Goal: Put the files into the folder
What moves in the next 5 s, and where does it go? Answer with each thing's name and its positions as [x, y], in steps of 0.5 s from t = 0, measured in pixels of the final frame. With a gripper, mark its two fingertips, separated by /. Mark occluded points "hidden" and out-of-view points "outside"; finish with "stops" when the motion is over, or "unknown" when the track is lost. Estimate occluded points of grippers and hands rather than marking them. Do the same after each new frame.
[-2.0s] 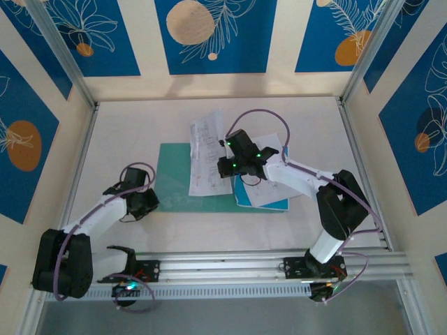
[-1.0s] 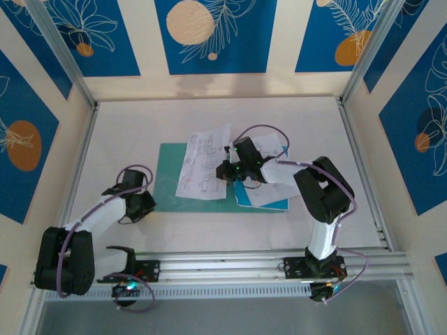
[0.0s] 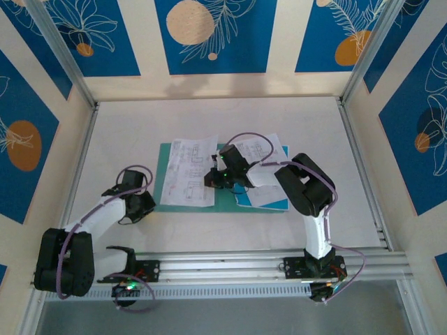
white sheet with technical drawings: [190, 172] [186, 174] [183, 175] [182, 176] [183, 176] [184, 177] [184, 177] [185, 178] [187, 180] stops
robot's left gripper: [149, 210]/[149, 210] [149, 210]/[149, 210] [149, 210]/[149, 210] [149, 210]/[149, 210] [149, 210]/[149, 210] [147, 207]/[147, 207] [164, 198]/[164, 198] [179, 208]/[179, 208] [186, 212]/[186, 212] [187, 210]/[187, 210] [192, 210]/[192, 210]
robot's right gripper: [204, 183]/[205, 183] [200, 185]/[200, 185] [197, 186]/[197, 186] [196, 187]/[196, 187] [195, 187]/[196, 187] [193, 184]/[205, 186] [220, 177]/[228, 180] [230, 186]/[233, 187] [232, 184]/[233, 184] [231, 181]/[231, 182] [228, 184]/[228, 184]

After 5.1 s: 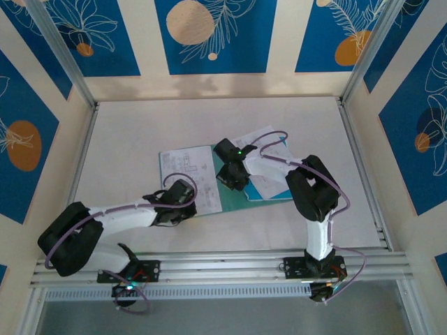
robot's right gripper: [228, 185]/[228, 185] [230, 185]/[230, 186] [229, 184]/[229, 184] [229, 180]/[229, 180] [230, 181]/[231, 182] [231, 182]/[232, 182] [232, 182]/[232, 183] [233, 183]/[234, 184] [236, 181]/[236, 181] [230, 170]/[238, 173] [215, 172]/[229, 183]

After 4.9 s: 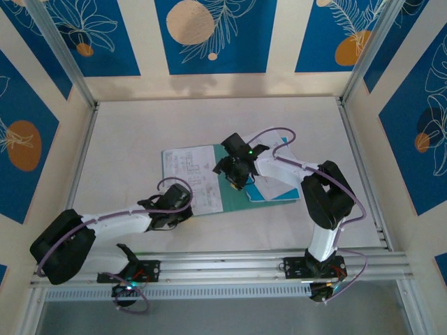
white sheet with technical drawings: [192, 180] [192, 180] [189, 181] [186, 183] [185, 183] stops
white drawing sheet with red stamp: [269, 163] [269, 163] [267, 163] [266, 166] [264, 167] [264, 169] [261, 170] [258, 170] stops
blue notebook: [268, 170] [268, 171] [266, 172] [265, 173] [264, 175] [263, 176] [260, 177] [256, 177] [253, 177] stops
green folder with metal clip: [228, 177] [227, 177] [226, 178] [223, 179] [222, 180] stops
robot's left gripper: [188, 212]/[188, 212] [188, 212]/[188, 212] [186, 213]/[186, 213] [182, 213]/[182, 213] [179, 213]/[179, 213] [176, 214]/[176, 214] [175, 214]/[175, 214] [175, 214]/[175, 214] [175, 214]/[175, 214] [177, 209]/[182, 208] [213, 209]/[220, 208]
robot's right gripper: [218, 174]/[232, 184] [214, 159]/[224, 170] [215, 144]/[223, 155] [232, 151]/[240, 156] [240, 193]/[247, 193] [238, 197]/[242, 196] [237, 199]/[237, 198] [233, 198]/[233, 198] [228, 200]/[229, 200] [219, 199]/[233, 190] [253, 179]/[263, 183]

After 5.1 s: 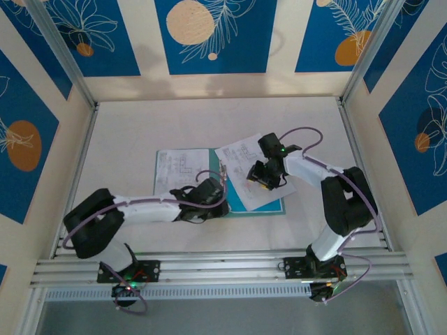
robot's left gripper: [219, 210]/[226, 209] [230, 209]/[236, 208] [231, 210]/[238, 207] [231, 210]/[238, 207] [233, 210]/[235, 209] [234, 210]/[234, 210] [235, 210]/[235, 210] [235, 209]/[235, 209] [236, 209]/[236, 209] [233, 211]/[239, 206] [227, 213]/[235, 206]
robot's right gripper: [251, 180]/[261, 185] [249, 185]/[258, 191] [246, 188]/[254, 195] [242, 187]/[249, 195] [241, 188]/[248, 196] [242, 186]/[253, 196] [252, 174]/[264, 185] [260, 169]/[273, 180] [275, 167]/[287, 179] [275, 168]/[287, 180] [268, 170]/[282, 182]

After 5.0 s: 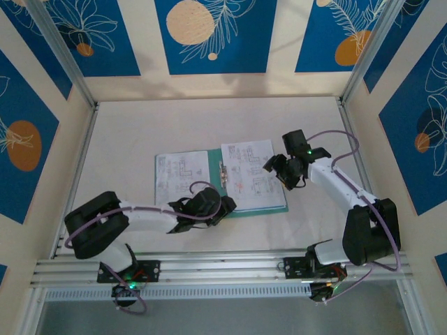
robot's left gripper: [226, 213]/[234, 206] [201, 204]/[202, 203] [189, 208]/[189, 208] [191, 208]/[191, 208] [191, 210]/[194, 208] [225, 207]/[233, 203] [230, 207]/[238, 203] [235, 206]/[240, 202] [237, 205]/[240, 203] stops
robot's right gripper: [268, 170]/[281, 182] [245, 162]/[248, 163] [228, 158]/[229, 158] [222, 158]/[222, 158] [238, 166]/[239, 166] [252, 167]/[252, 167] [259, 169]/[260, 170] [261, 172]/[261, 173] stops

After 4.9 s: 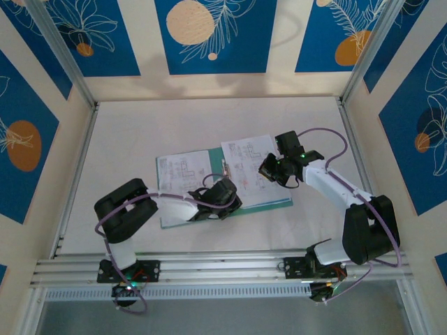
robot's left gripper: [239, 204]/[239, 204] [241, 205]/[241, 205] [240, 207]/[240, 207] [240, 208]/[240, 208] [238, 208]/[241, 206] [229, 208]/[237, 201] [193, 207]/[196, 205] [190, 208]/[192, 207] stops
robot's right gripper: [262, 173]/[262, 173] [264, 173]/[264, 173] [266, 172]/[267, 173] [266, 174]/[267, 174] [263, 178]/[263, 179] [256, 173]/[256, 173] [227, 155]/[227, 155] [223, 156]/[223, 156] [224, 157]/[224, 158] [224, 158]/[224, 159] [224, 170]/[225, 170]

